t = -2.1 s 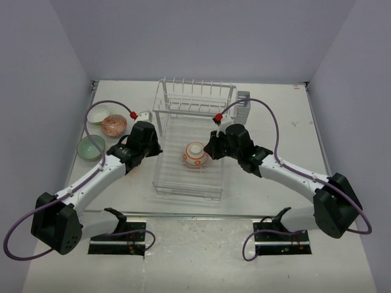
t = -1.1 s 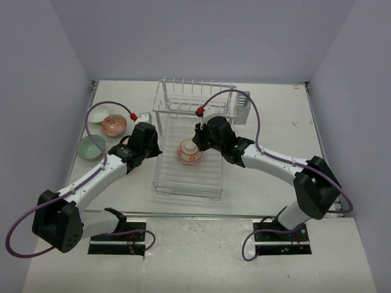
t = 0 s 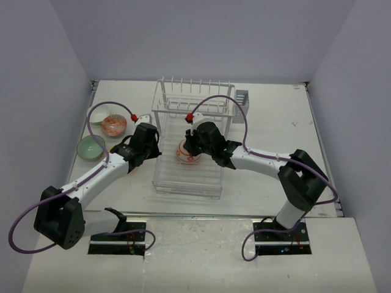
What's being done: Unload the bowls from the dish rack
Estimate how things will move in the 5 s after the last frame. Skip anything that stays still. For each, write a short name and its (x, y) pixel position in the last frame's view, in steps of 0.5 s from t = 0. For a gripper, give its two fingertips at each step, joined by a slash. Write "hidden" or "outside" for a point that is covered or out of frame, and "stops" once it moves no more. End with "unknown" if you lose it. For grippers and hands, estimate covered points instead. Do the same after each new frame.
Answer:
white bowl with orange pattern: (188, 151) (188, 153) (179, 159) (176, 164) (182, 166) stops
robot's left gripper: (156, 150)/(157, 150) (157, 152)/(157, 152) (157, 153)/(158, 153) (156, 151)/(157, 151) (157, 149)/(159, 148) (172, 148)/(176, 148) (176, 150)/(180, 150) (173, 149)/(177, 149) (167, 150)/(172, 150) (165, 150)/(171, 150) (164, 151)/(170, 151)
robot's right gripper: (185, 146)/(185, 146) (183, 147)/(183, 147) (173, 154)/(173, 154) (170, 158)/(170, 158) (181, 153)/(183, 152) (190, 164)/(199, 161) (192, 162)/(206, 159) (185, 158)/(197, 160) (182, 163)/(197, 166) (181, 162)/(197, 164) (179, 161)/(194, 164)

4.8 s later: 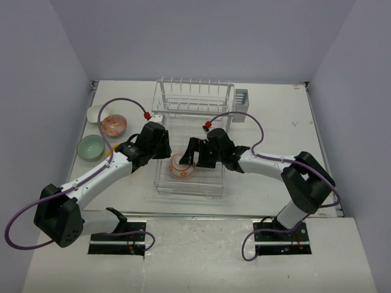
white bowl with orange pattern: (182, 165) (177, 166) (175, 167) (175, 167) (175, 167) (174, 167) (172, 166) (172, 166) (170, 165) (168, 165) (165, 169)
robot's right gripper: (180, 162)/(196, 164) (175, 163)/(189, 165) (178, 166)/(193, 169) (176, 167)/(191, 171) (175, 168)/(190, 171) (173, 167)/(187, 170) (171, 168)/(185, 170) (172, 168)/(184, 170) (172, 167)/(182, 168) (170, 165)/(178, 166) (168, 164)/(172, 165)

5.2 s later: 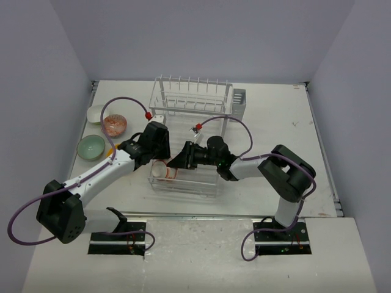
white bowl with orange pattern: (164, 170) (163, 171) (165, 171) (165, 169) (169, 166) (175, 164) (179, 159) (187, 149) (233, 147) (275, 151) (294, 154)
robot's left gripper: (162, 152)/(169, 151) (162, 152)/(169, 152) (162, 151)/(170, 151) (161, 146)/(170, 145) (159, 146)/(169, 146) (160, 148)/(170, 147) (161, 148)/(170, 148) (159, 143)/(168, 143) (159, 143)/(168, 143) (156, 140)/(167, 139) (156, 141)/(168, 141)
robot's right gripper: (168, 164)/(170, 165) (165, 168)/(167, 168) (165, 169)/(165, 169) (165, 169)/(165, 170) (165, 167)/(166, 167) (170, 165)/(170, 165) (173, 166)/(173, 166) (179, 151)/(179, 151) (218, 142)/(218, 141) (270, 142)/(270, 142) (295, 147)/(295, 148)

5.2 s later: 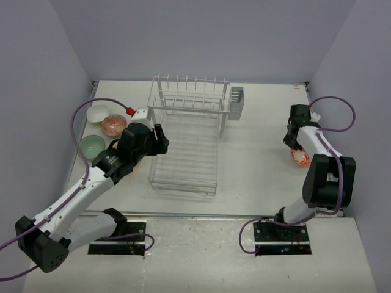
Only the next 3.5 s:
white bowl with orange pattern: (301, 156) (299, 156) (297, 154) (295, 153) (294, 152) (296, 151) (300, 151) (299, 151)
robot's right gripper: (293, 147)/(294, 147) (290, 148)/(290, 148) (288, 146)/(289, 147) (278, 142)/(287, 146) (270, 123)/(289, 131) (255, 134)/(276, 139) (245, 140)/(265, 142) (238, 144)/(257, 145)

